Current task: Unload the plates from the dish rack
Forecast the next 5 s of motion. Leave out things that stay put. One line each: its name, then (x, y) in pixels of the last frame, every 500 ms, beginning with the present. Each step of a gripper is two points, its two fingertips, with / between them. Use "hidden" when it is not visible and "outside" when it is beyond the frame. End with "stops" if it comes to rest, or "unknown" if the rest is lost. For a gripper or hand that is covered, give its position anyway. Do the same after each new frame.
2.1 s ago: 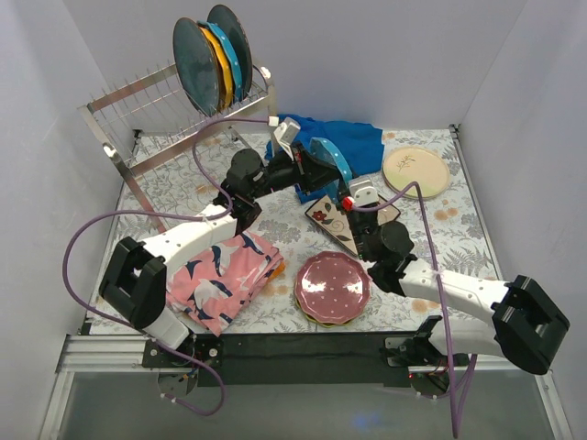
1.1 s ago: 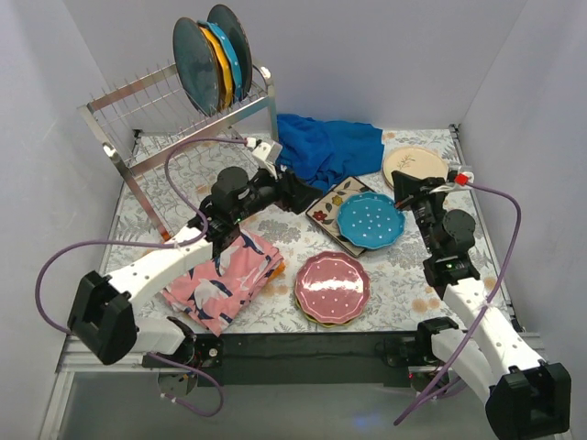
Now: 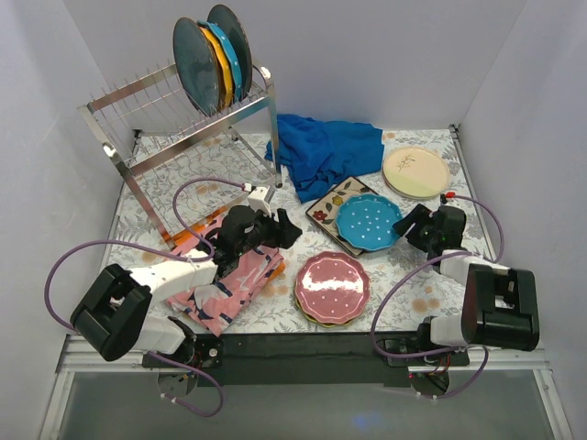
blue polka-dot plate: (370, 222) (368, 222) (366, 214) (368, 199) (344, 244) (339, 278) (336, 282) (334, 285) stops
robot's left gripper: (284, 227)/(301, 231) (283, 227)/(300, 231) (281, 225)/(298, 230) (273, 220)/(291, 224) (271, 219)/(289, 223) (272, 220)/(290, 224) (272, 220)/(290, 224) (278, 226)/(294, 230) (282, 229)/(297, 234) (281, 164)/(303, 169) (234, 67)/(264, 65)
robot's right gripper: (395, 225)/(410, 234) (389, 224)/(395, 228) (394, 221)/(394, 221) (398, 199)/(398, 199) (374, 231)/(374, 231) (366, 264)/(366, 264) (360, 264)/(362, 264) (364, 260)/(366, 259) (365, 260)/(368, 260) (360, 228)/(385, 226) (354, 231)/(375, 226)

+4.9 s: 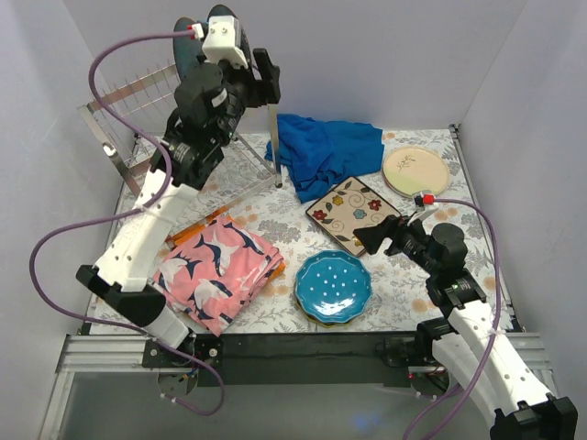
robot's left gripper: (243, 68)/(276, 67) (214, 90)/(236, 88) (205, 87)/(221, 85) (200, 76)/(217, 75) (198, 73)/(214, 71) (196, 74)/(212, 71) (187, 76)/(203, 73) (192, 79)/(208, 76) (199, 80)/(209, 77) (205, 79)/(212, 77) (198, 81)/(212, 78)
robot's right gripper: (355, 229)/(376, 225) (352, 234)/(371, 230) (351, 235)/(370, 230) (351, 236)/(369, 231) (350, 236)/(368, 231) (350, 236)/(368, 231) (351, 236)/(369, 230) (351, 235)/(369, 230) (351, 235)/(369, 230) (349, 228)/(370, 224) (314, 157)/(337, 151)

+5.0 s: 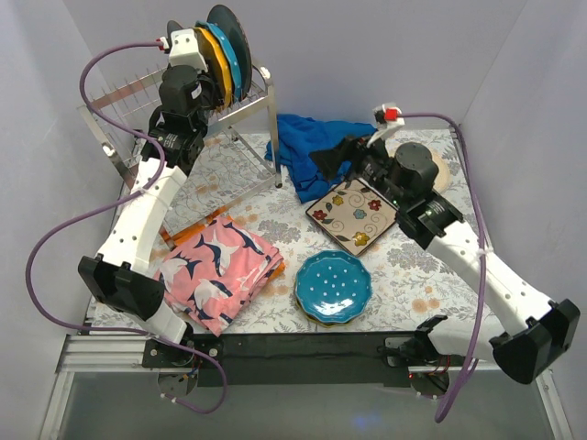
robot's left gripper: (198, 81)/(211, 78) (200, 80)/(210, 78) (204, 79)/(211, 78) (206, 78)/(211, 78) (205, 75)/(210, 74) (205, 72)/(210, 71) (205, 71)/(211, 70) (203, 71)/(211, 70) (181, 65)/(193, 62) (171, 84)/(185, 80) (202, 160)/(213, 161)
robot's right gripper: (310, 153)/(334, 146) (302, 178)/(326, 168) (315, 199)/(337, 187) (318, 211)/(339, 198) (319, 211)/(340, 197) (319, 210)/(340, 197) (308, 192)/(331, 181) (258, 130)/(284, 114) (218, 127)/(237, 108) (212, 90)/(230, 80) (210, 88)/(226, 82)

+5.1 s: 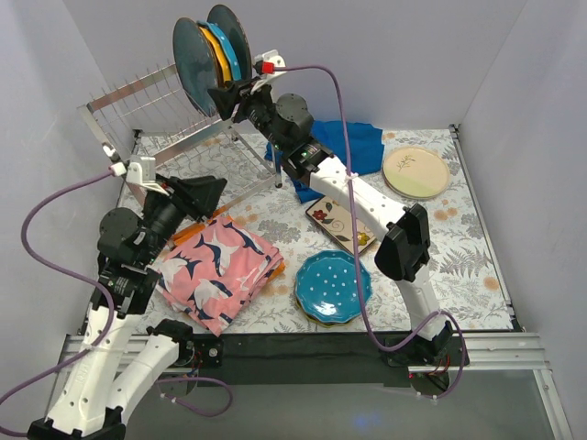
robot's left gripper: (213, 175)/(225, 177) (239, 217)/(249, 218) (237, 215)/(248, 220) (234, 221)/(247, 226) (235, 224)/(248, 229) (236, 227)/(248, 234) (236, 227)/(248, 234) (205, 200)/(220, 201) (164, 120)/(180, 112) (175, 64)/(191, 53) (183, 54)/(199, 43)
robot's right gripper: (209, 89)/(224, 83) (207, 89)/(220, 84) (205, 90)/(219, 84) (199, 96)/(216, 88) (197, 92)/(214, 82) (204, 83)/(216, 77) (212, 77)/(217, 75) (210, 78)/(215, 75) (208, 80)/(213, 76) (206, 82)/(211, 78) (203, 84)/(208, 80)

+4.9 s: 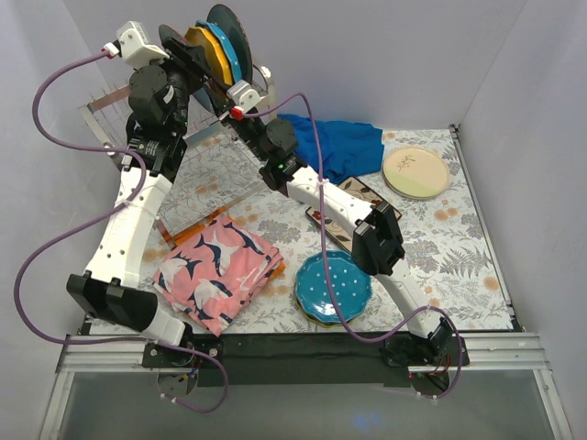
large dark teal plate: (187, 69) (185, 69) (184, 69) (184, 67) (183, 66) (174, 74) (171, 71) (165, 71) (161, 75) (165, 72) (168, 68)
robot's left gripper: (183, 57)/(198, 46) (182, 57)/(197, 47) (186, 55)/(192, 51) (188, 54)/(194, 50) (189, 53)/(196, 50) (178, 61)/(186, 56) (177, 58)/(187, 53) (172, 60)/(184, 56) (178, 63)/(191, 61) (198, 54)/(208, 55) (220, 63)/(224, 64)
robot's right gripper: (204, 83)/(209, 79) (200, 86)/(205, 81) (198, 86)/(203, 82) (194, 90)/(204, 80) (197, 89)/(207, 80) (201, 85)/(202, 83) (198, 82)/(201, 80) (193, 83)/(196, 81) (191, 85)/(194, 83) (200, 77)/(201, 77) (206, 73)/(208, 73)

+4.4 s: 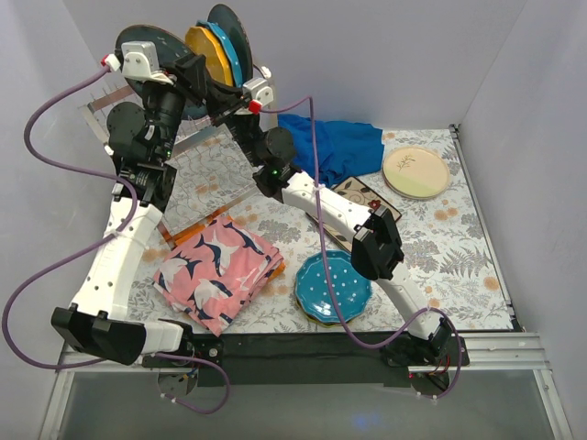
large dark teal plate: (165, 72) (168, 68) (171, 64) (173, 63) (173, 62) (173, 62) stops
robot's left gripper: (195, 54)/(206, 55) (220, 63)/(223, 63) (196, 41)/(217, 43) (160, 36)/(183, 33) (75, 112)/(77, 100) (98, 91)/(103, 90) (135, 80)/(140, 80) (133, 76)/(137, 79) (149, 71)/(151, 73) stops
robot's right gripper: (199, 78)/(201, 77) (206, 74)/(207, 73) (208, 72)/(210, 72) (210, 72)/(211, 71) (211, 71)/(212, 71) stops

